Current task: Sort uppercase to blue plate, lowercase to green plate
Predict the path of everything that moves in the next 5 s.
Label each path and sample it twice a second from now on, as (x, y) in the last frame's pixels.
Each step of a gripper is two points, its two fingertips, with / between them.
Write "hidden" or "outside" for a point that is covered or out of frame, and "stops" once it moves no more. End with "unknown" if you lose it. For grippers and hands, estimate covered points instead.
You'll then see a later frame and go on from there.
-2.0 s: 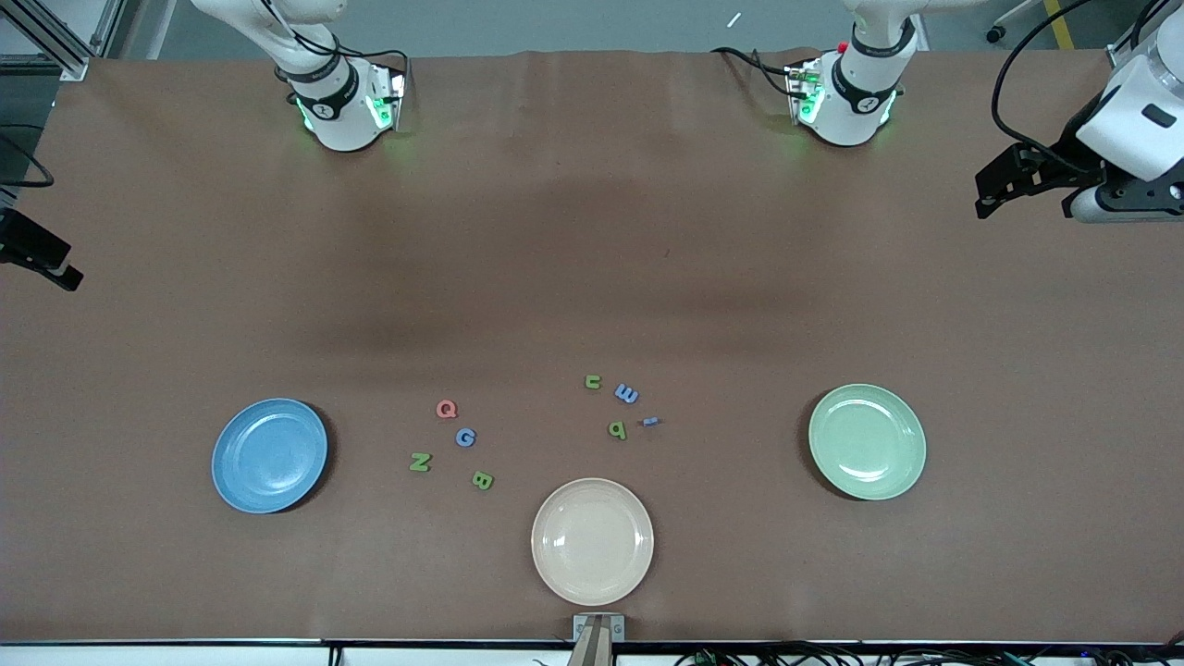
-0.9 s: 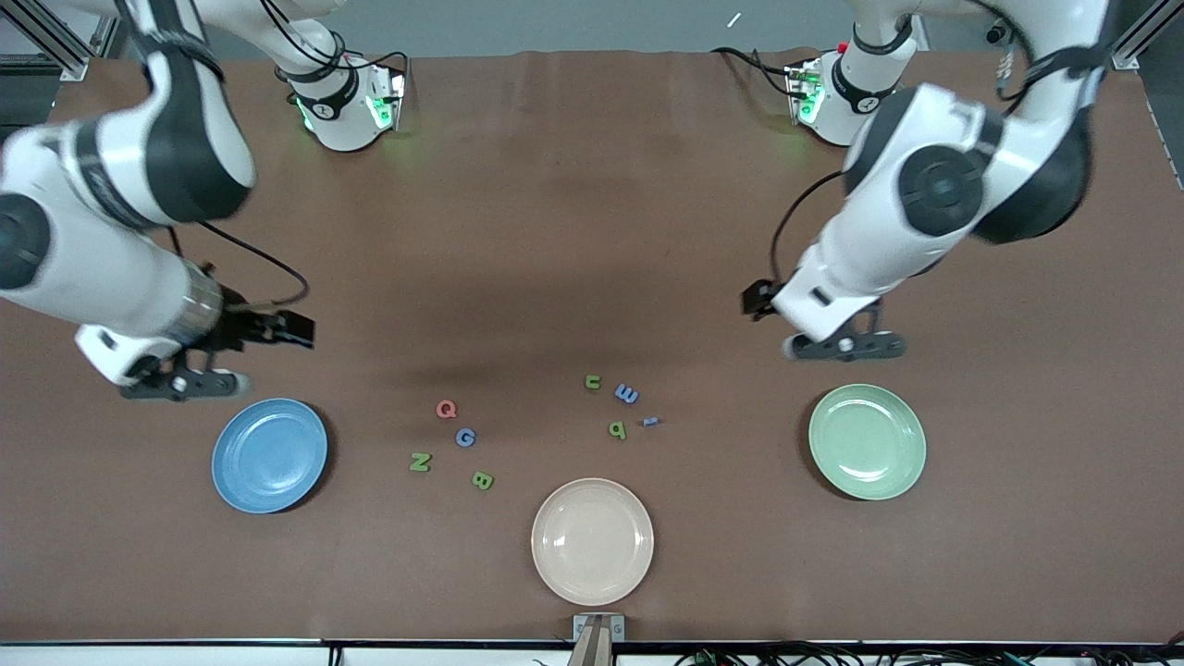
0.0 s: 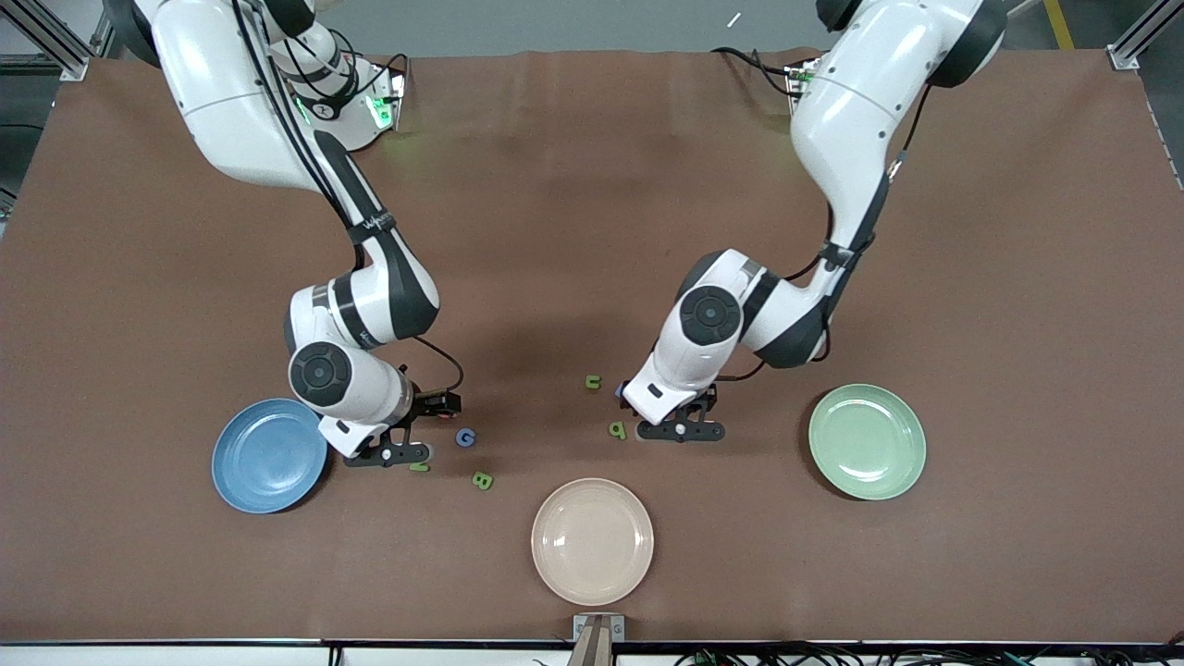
red letter Q: hidden hidden hidden hidden (382, 433) (286, 454) (295, 458) stops
robot's left gripper: (636, 412)/(682, 413) (630, 421)/(666, 422) (633, 424)/(666, 425) (638, 425)/(661, 425) (639, 424)/(653, 424) (701, 431)/(716, 428) (809, 440)/(824, 435) (858, 436)/(873, 430) (811, 435)/(858, 413) (694, 408)/(737, 383) (632, 412)/(660, 381)
robot's right gripper: (399, 415)/(449, 410) (418, 416)/(465, 411) (427, 410)/(465, 406) (437, 406)/(455, 404) (373, 434)/(393, 432) (271, 452)/(292, 448) (265, 457)/(307, 448) (328, 453)/(370, 448) (427, 441)/(466, 450) (447, 433)/(482, 445) (453, 438)/(472, 444)

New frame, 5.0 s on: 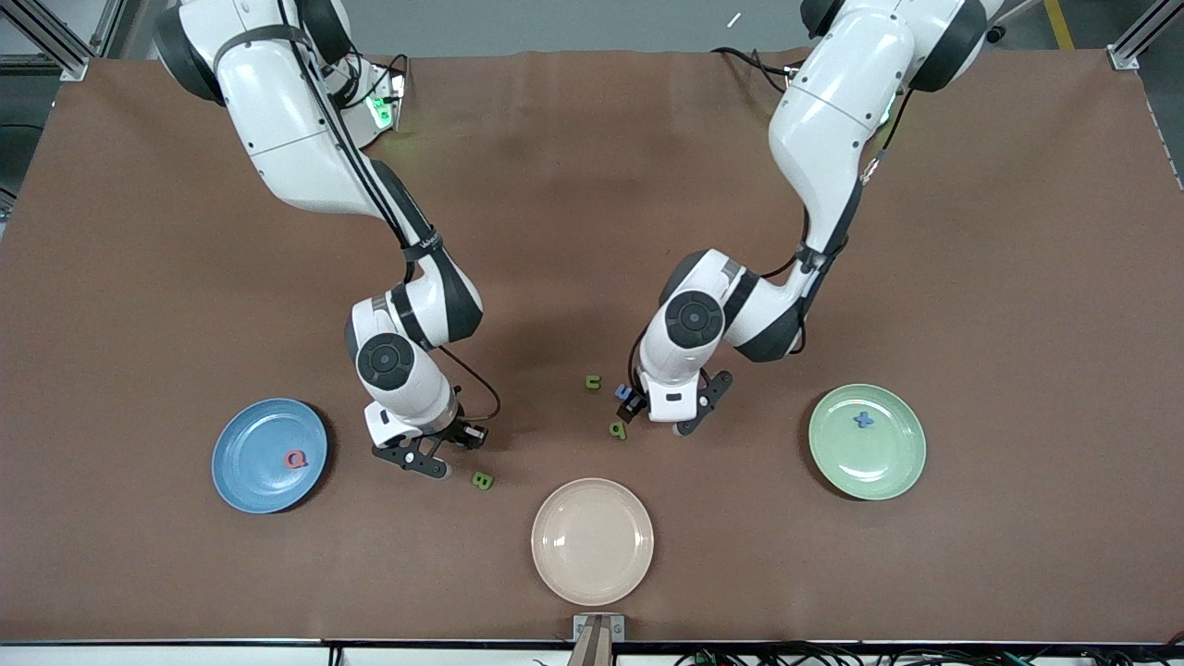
blue letter m: (625, 392) hidden hidden hidden hidden hidden hidden hidden hidden (832, 431) (832, 431)
robot's left gripper: (630, 412)/(657, 381) (612, 406)/(631, 377) (617, 402)/(634, 376) (622, 395)/(630, 384) (656, 401)/(664, 390) (766, 432)/(774, 420) (831, 436)/(841, 425) (827, 437)/(847, 417) (730, 419)/(765, 387) (621, 390)/(645, 361) (579, 363)/(612, 347)
robot's right gripper: (454, 438)/(471, 444) (432, 446)/(449, 451) (303, 472)/(323, 471) (241, 468)/(262, 461) (259, 471)/(309, 455) (335, 473)/(387, 472) (395, 465)/(443, 471) (404, 461)/(442, 466) (414, 465)/(431, 467) (384, 470)/(402, 471) (274, 468)/(293, 465)

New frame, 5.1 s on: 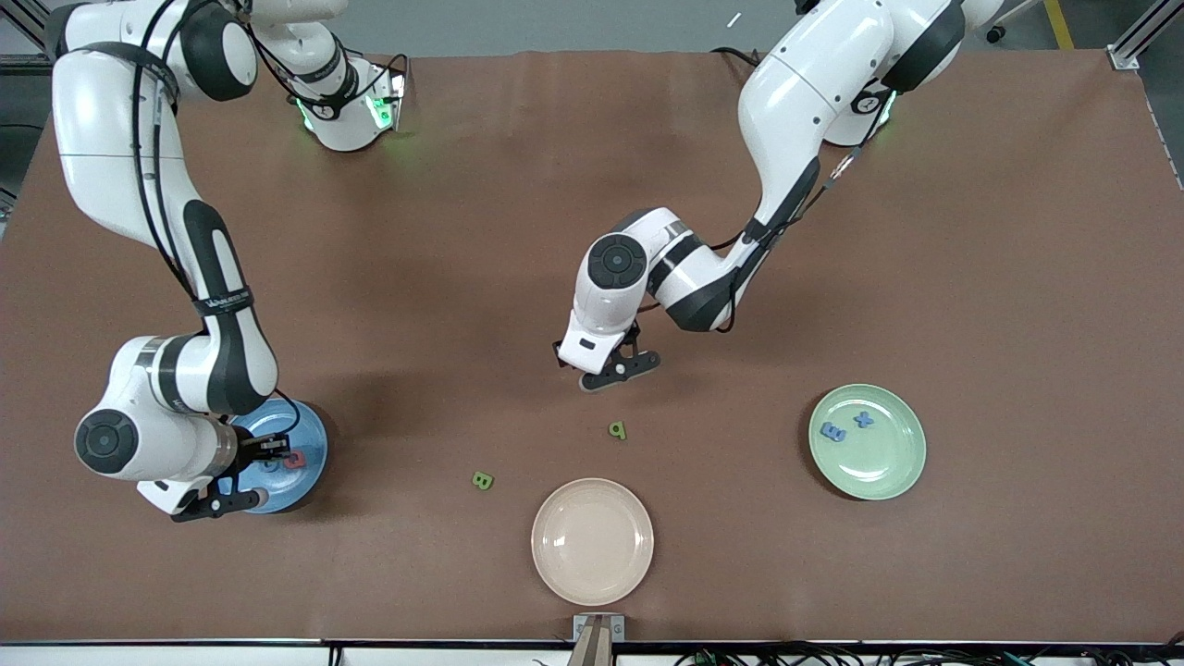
robot's left gripper: (574, 364)/(608, 352) (573, 385)/(607, 387) (576, 384)/(603, 391) (577, 382)/(603, 389) (580, 383)/(599, 388) (589, 391)/(603, 394) (680, 427)/(696, 427) (837, 459)/(853, 457) (873, 444)/(891, 441) (814, 446)/(865, 436) (671, 425)/(722, 418)
robot's right gripper: (267, 458)/(286, 454) (268, 435)/(296, 428) (274, 471)/(323, 458) (361, 478)/(410, 481) (431, 467)/(476, 483) (445, 477)/(490, 493) (462, 480)/(492, 490) (469, 481)/(489, 488) (446, 484)/(463, 490) (319, 495)/(339, 496) (242, 474)/(261, 470)

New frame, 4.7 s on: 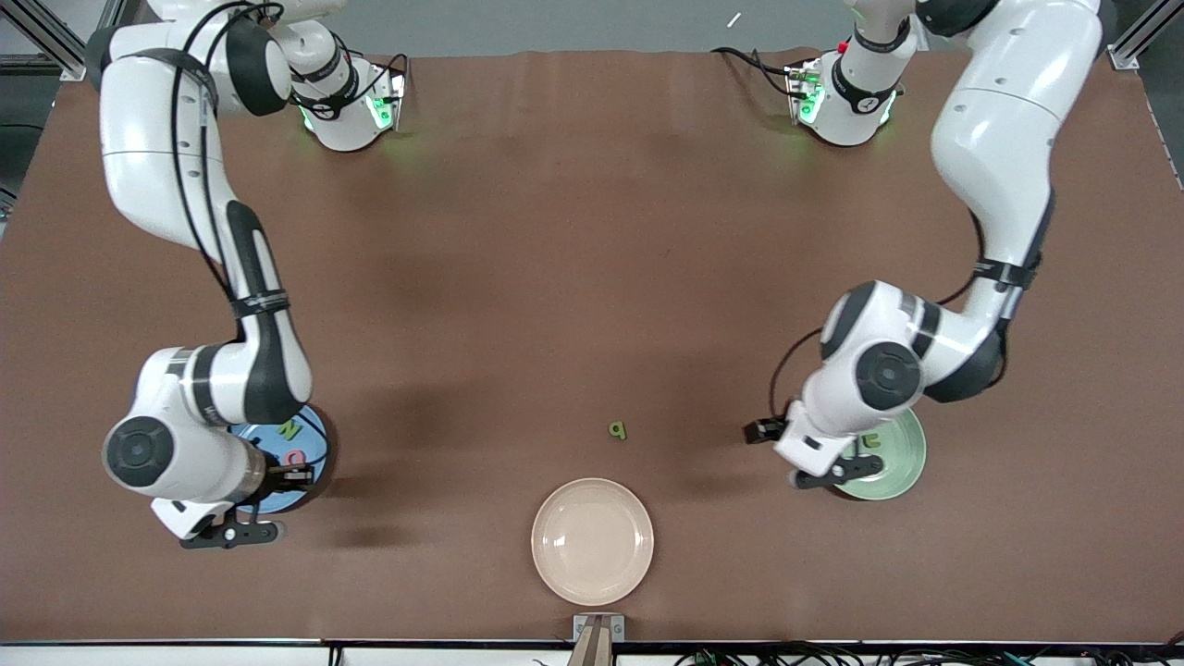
robot's left gripper: (751, 438)/(802, 428) (636, 427)/(685, 423) (598, 434)/(640, 429) (594, 434)/(631, 431) (601, 437)/(632, 436) (601, 434)/(625, 434) (607, 433)/(626, 432) (612, 433)/(626, 432) (703, 462)/(719, 460) (823, 464)/(839, 462) (862, 452)/(889, 447)
robot's right gripper: (281, 486)/(301, 484) (235, 459)/(253, 454) (242, 442)/(269, 433) (178, 480)/(234, 460) (99, 464)/(170, 448) (74, 392)/(147, 385) (70, 316)/(141, 312) (83, 303)/(156, 297) (67, 301)/(142, 296) (45, 285)/(123, 282) (56, 296)/(131, 293)

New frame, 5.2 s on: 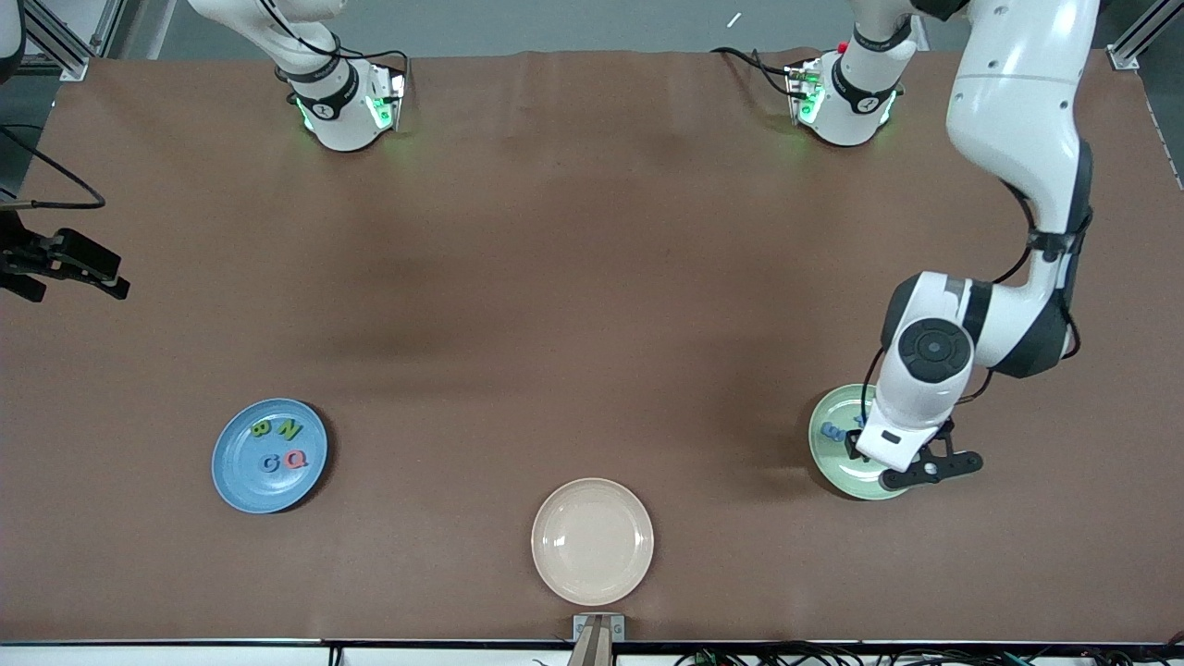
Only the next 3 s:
robot's left gripper: (869, 458)/(917, 447) (903, 419)/(966, 399) (943, 300)/(1019, 289) (997, 236)/(1078, 238) (976, 208)/(1057, 212) (979, 200)/(1060, 200) (979, 200)/(1060, 201)

